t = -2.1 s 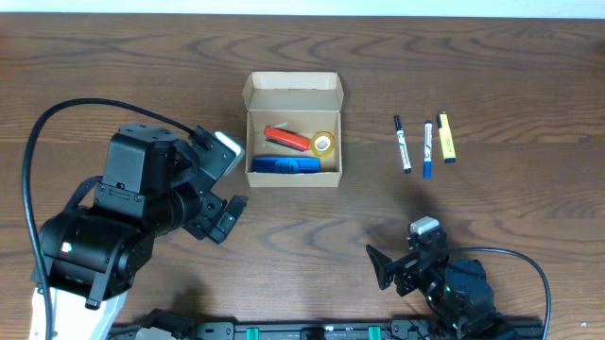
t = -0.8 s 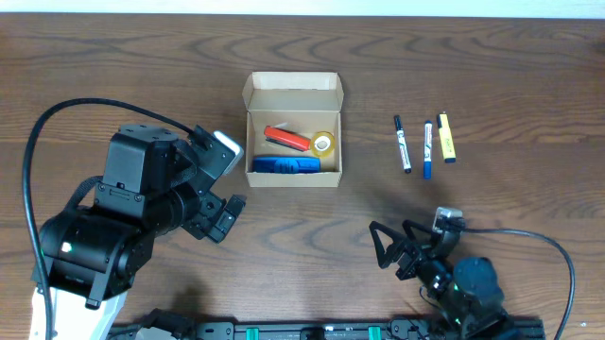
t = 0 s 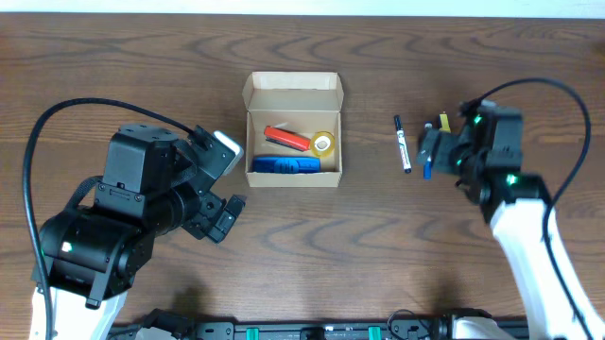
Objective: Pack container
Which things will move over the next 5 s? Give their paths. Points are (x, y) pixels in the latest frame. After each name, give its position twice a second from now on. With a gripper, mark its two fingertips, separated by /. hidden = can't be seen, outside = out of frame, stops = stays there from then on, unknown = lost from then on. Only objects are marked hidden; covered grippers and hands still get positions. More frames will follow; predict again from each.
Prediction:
yellow highlighter: (446, 137) (446, 137) (446, 137) (446, 137) (446, 137) (446, 137) (446, 137) (447, 137) (433, 126) (411, 109) (384, 95)
robot's right gripper: (422, 138)/(467, 148) (445, 141)/(488, 147) (445, 147)/(482, 152) (443, 148)/(474, 151) (441, 141)/(471, 143) (439, 136)/(467, 137) (438, 135)/(464, 137) (440, 140)/(457, 141) (442, 140)/(454, 141) (442, 115)/(451, 116) (370, 102)/(378, 99)

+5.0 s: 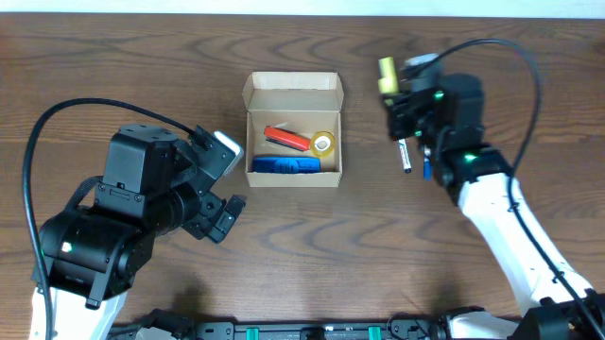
yellow highlighter: (390, 93) (316, 124) (296, 139) (290, 146) (290, 151) (290, 157) (302, 159) (308, 160) stops
robot's right gripper: (376, 99)/(385, 96) (312, 140)/(318, 134) (300, 145)/(304, 137) (297, 156)/(299, 148) (296, 156)/(297, 148) (296, 163)/(297, 155) (293, 170)/(297, 142) (292, 144)/(304, 115) (386, 111)/(414, 101) (397, 130)/(423, 126) (392, 139)/(415, 136)

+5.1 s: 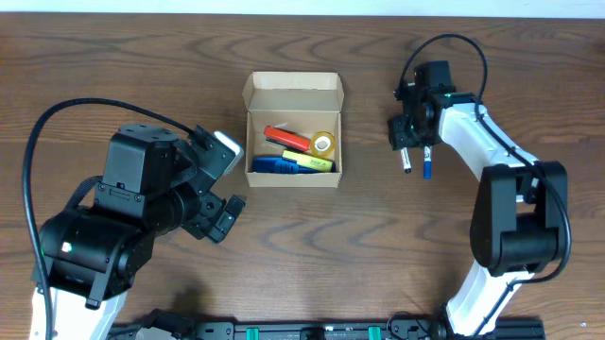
white marker with black cap: (403, 144) (402, 144) (402, 145) (379, 91) (329, 98) (294, 134) (288, 149) stops
robot's right gripper: (392, 139)/(413, 136) (395, 142)/(406, 141) (398, 143)/(401, 143) (394, 89)/(398, 88) (311, 109)/(312, 106) (292, 144)/(292, 140) (287, 158)/(284, 142) (285, 151)/(286, 132) (356, 108)/(380, 89) (400, 111)/(443, 103) (398, 129)/(440, 130)

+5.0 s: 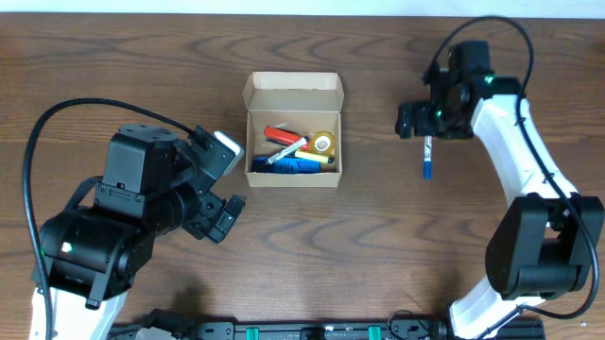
white marker with blue cap: (427, 149) (427, 149) (427, 149) (426, 149) (423, 98) (355, 83) (297, 118) (285, 140) (286, 143) stops
robot's right gripper: (398, 129)/(440, 130) (405, 141)/(446, 150) (409, 150)/(438, 157) (421, 154)/(429, 157) (428, 115)/(431, 116) (343, 79)/(346, 77) (301, 130)/(301, 127) (294, 139)/(294, 135) (298, 152)/(298, 115) (289, 128)/(298, 99) (328, 114)/(328, 114)

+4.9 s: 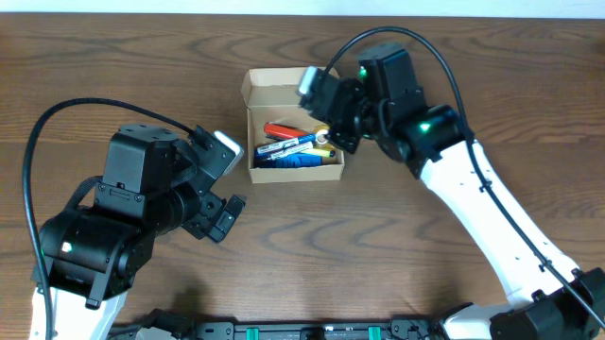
robot's left gripper: (199, 164)/(242, 199) (199, 156)/(243, 192) (192, 119)/(239, 141) (188, 94)/(228, 97) (221, 100)/(227, 99) (237, 104)/(238, 103) (255, 96)/(255, 96) (257, 89)/(257, 89) (253, 67)/(254, 67) (255, 56)/(255, 55) (253, 85)/(254, 85)
robot's right gripper: (314, 114)/(314, 114) (368, 113)/(368, 113) (357, 108)/(357, 108) (356, 99)/(356, 99) (356, 101)/(356, 101) (351, 95)/(351, 95) (338, 91)/(338, 91) (326, 80)/(326, 80) (327, 75)/(327, 75) (326, 68)/(326, 68) (330, 81)/(330, 81)

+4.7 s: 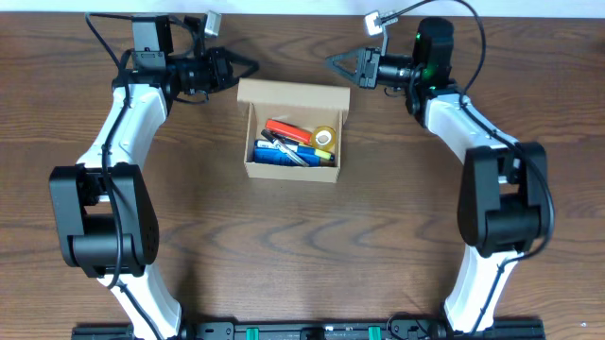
cardboard box with hinged lid: (294, 130) (293, 138) stops
robot's left gripper: (257, 67)/(257, 67) (247, 99)/(247, 99) (244, 127)/(245, 127) (254, 151)/(255, 151) (253, 158)/(254, 158) (247, 155)/(248, 155) (248, 157)/(249, 157) (240, 151)/(241, 151) (214, 214)/(215, 214) (185, 218)/(232, 242) (184, 220)/(233, 244)
robot's right gripper: (328, 62)/(328, 62) (329, 98)/(329, 98) (326, 137)/(326, 137) (333, 164)/(333, 164) (333, 162)/(333, 162) (348, 131)/(348, 131) (357, 130)/(357, 130) (363, 136)/(363, 136) (380, 177)/(380, 177) (388, 246)/(420, 226) (388, 268)/(433, 243)

